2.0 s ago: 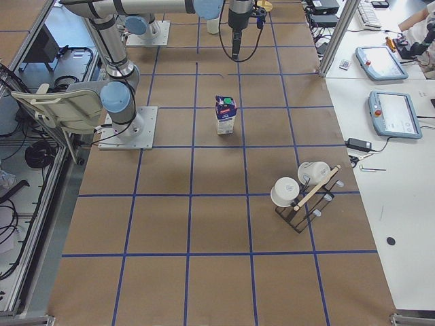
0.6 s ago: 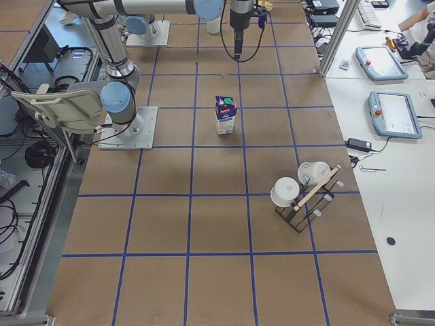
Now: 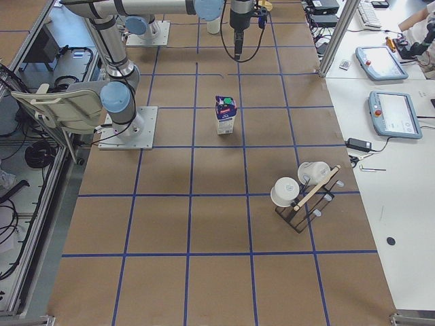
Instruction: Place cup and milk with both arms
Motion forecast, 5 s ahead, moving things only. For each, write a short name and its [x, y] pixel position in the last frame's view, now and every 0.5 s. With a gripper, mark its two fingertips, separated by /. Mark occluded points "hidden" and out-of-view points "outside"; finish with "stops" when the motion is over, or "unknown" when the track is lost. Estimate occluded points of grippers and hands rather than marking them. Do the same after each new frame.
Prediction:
robot's left gripper: outside outside outside outside outside outside outside outside/[221, 0] [216, 9]/[217, 17] [214, 15]/[215, 23] [213, 22]/[213, 22]
robot's right gripper: [237, 45]/[237, 59] [238, 46]/[237, 59] [238, 46]/[238, 60] [238, 46]/[238, 60] [238, 46]/[238, 60] [238, 46]/[238, 60] [238, 46]/[238, 60] [238, 50]/[237, 64] [236, 65]/[238, 79] [236, 83]/[237, 97] [231, 90]/[231, 104]

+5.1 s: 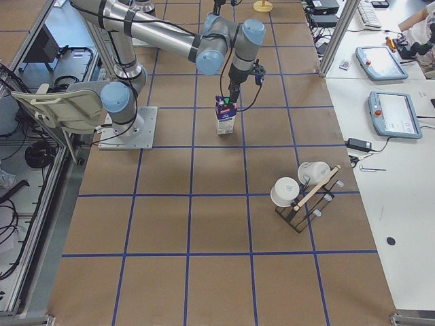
blue and white milk carton: [226, 115] [226, 115] [226, 115] [226, 115] [226, 115] [230, 108] [231, 99] [227, 87] [222, 79] [220, 75] [220, 74]
white cup: hidden [223, 27] hidden hidden hidden hidden [212, 68] stops
robot's left gripper: [213, 22]/[213, 22] [220, 24]/[220, 24] [226, 34]/[226, 34] [217, 52]/[217, 53] [212, 60]/[212, 61] [211, 63]/[211, 64] [215, 51]/[215, 59] [218, 22]/[220, 32] outside/[224, 7] outside outside
robot's right gripper: [230, 91]/[230, 105] [230, 94]/[229, 108] [229, 96]/[228, 110] [227, 98]/[227, 109] [227, 101]/[227, 107] [231, 96]/[231, 102] [233, 85]/[232, 91] [228, 72]/[227, 77] [222, 63]/[221, 68] [219, 61]/[218, 65] [219, 59]/[218, 64]

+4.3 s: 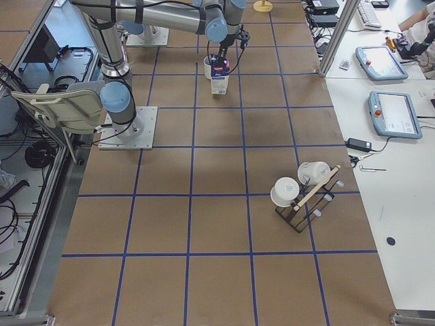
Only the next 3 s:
robot's right gripper: [220, 61]/[219, 66] [219, 60]/[218, 65] [220, 59]/[219, 64] [219, 59]/[218, 64] [220, 56]/[218, 64] [231, 49]/[229, 62] [240, 49]/[237, 62]

